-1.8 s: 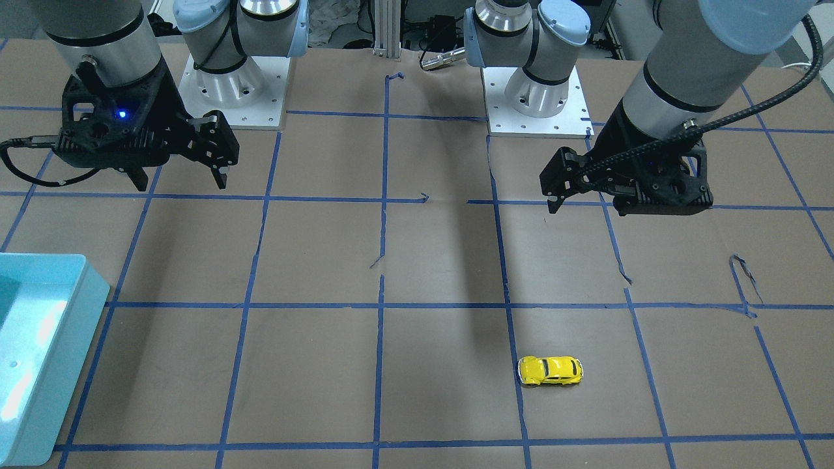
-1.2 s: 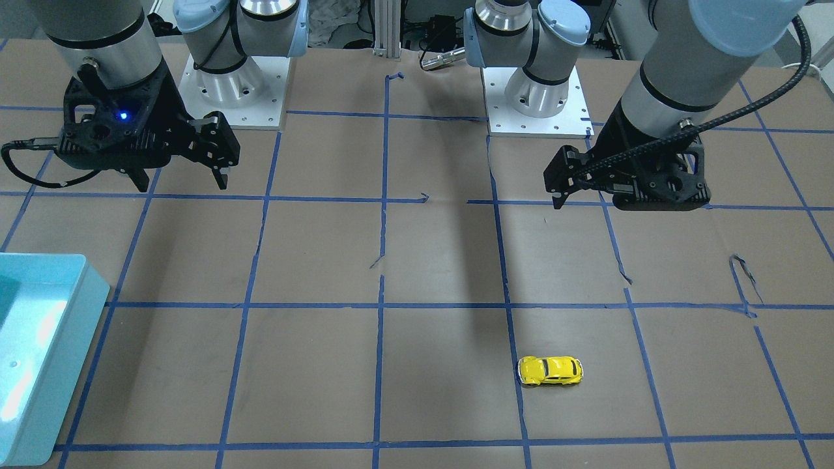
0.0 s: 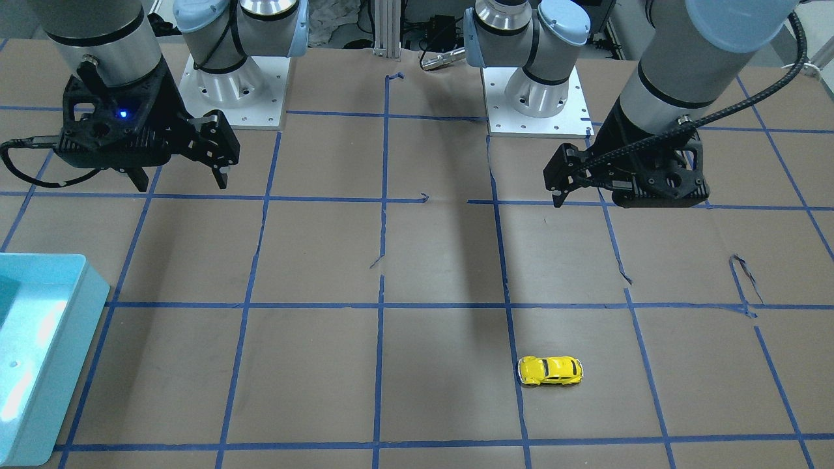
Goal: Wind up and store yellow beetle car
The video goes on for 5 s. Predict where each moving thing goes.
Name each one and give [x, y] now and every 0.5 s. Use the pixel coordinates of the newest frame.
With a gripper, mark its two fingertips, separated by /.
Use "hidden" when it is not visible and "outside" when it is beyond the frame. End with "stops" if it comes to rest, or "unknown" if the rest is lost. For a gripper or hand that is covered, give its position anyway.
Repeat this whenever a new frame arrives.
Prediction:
robot's left gripper: [618, 205]/[557, 205] [619, 205]/[557, 205] [619, 205]/[557, 205] [619, 205]/[557, 205] [619, 206]/[557, 206] [625, 232]/[564, 236] [616, 248]/[574, 278] [607, 269]/[587, 314] [571, 308]/[571, 360] [555, 337]/[559, 387] [547, 341]/[552, 390]

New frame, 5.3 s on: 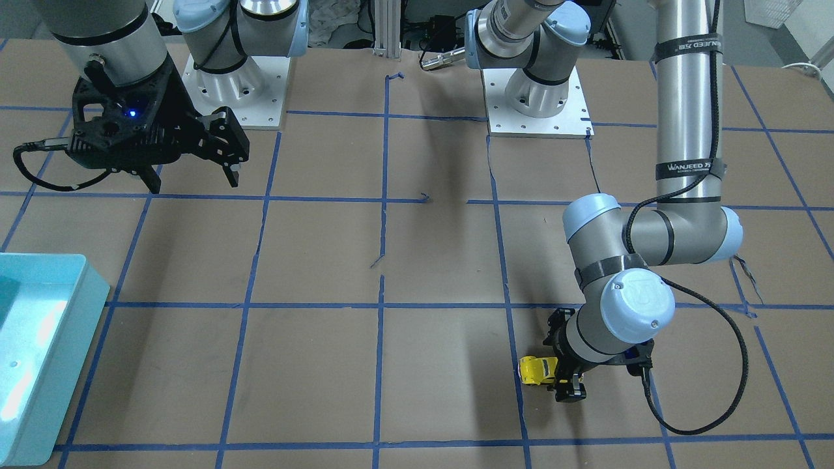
yellow beetle toy car: [550, 371] [552, 374] [518, 373] [479, 371] [495, 374] [515, 376] [550, 377] [588, 376] [576, 373] [564, 370] [425, 355]
robot's left gripper: [546, 343]/[551, 390] [545, 360]/[549, 384] [522, 369]/[527, 394] [474, 361]/[477, 386] [485, 363]/[486, 387] [506, 365]/[507, 389] [545, 368]/[549, 391] [584, 367]/[588, 390] [616, 365]/[619, 388] [628, 359]/[636, 402] [666, 356]/[663, 404]

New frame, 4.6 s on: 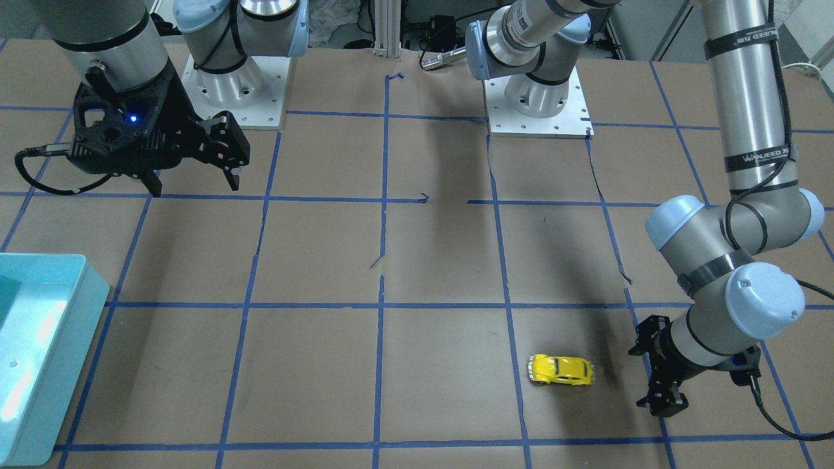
yellow beetle toy car: [562, 370] [397, 352] [232, 334] [150, 324] [150, 324] [150, 324] [150, 324] [150, 324] [150, 324] [144, 321] [137, 318]
robot's left gripper: [631, 358]/[639, 404] [677, 354]/[668, 401] [722, 288]/[683, 321] [713, 215]/[657, 238] [640, 209]/[575, 213] [625, 210]/[561, 212] [625, 212]/[562, 214] stops
robot's right gripper: [234, 185]/[163, 191] [234, 185]/[163, 191] [234, 185]/[163, 191] [233, 190]/[162, 196] [216, 209]/[147, 237] [136, 230]/[93, 278] [128, 261]/[113, 315] [140, 277]/[133, 326] [143, 289]/[136, 337] [149, 294]/[142, 339] [151, 303]/[147, 330]

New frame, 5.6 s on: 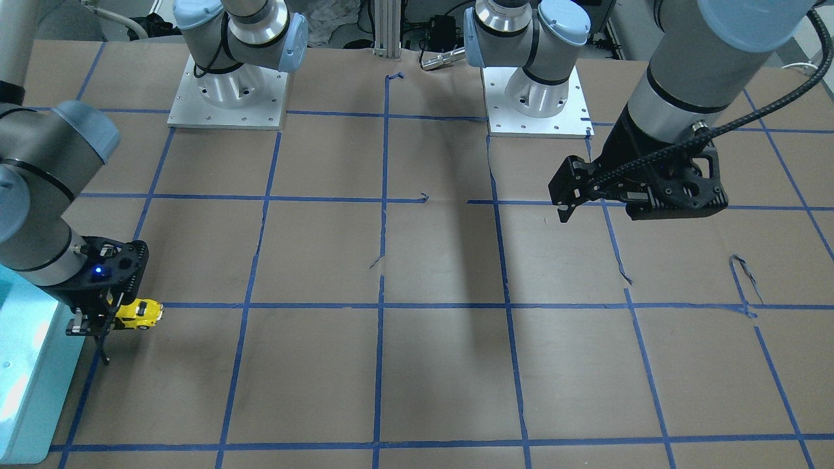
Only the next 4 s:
yellow beetle toy car: [130, 314] [54, 328] [4, 338] [8, 339] stops
robot's right gripper: [127, 301]/[119, 325] [17, 310]/[2, 339] outside outside outside [63, 286]/[3, 336] [244, 254]/[176, 284] [259, 214]/[188, 227] [235, 216]/[162, 226]

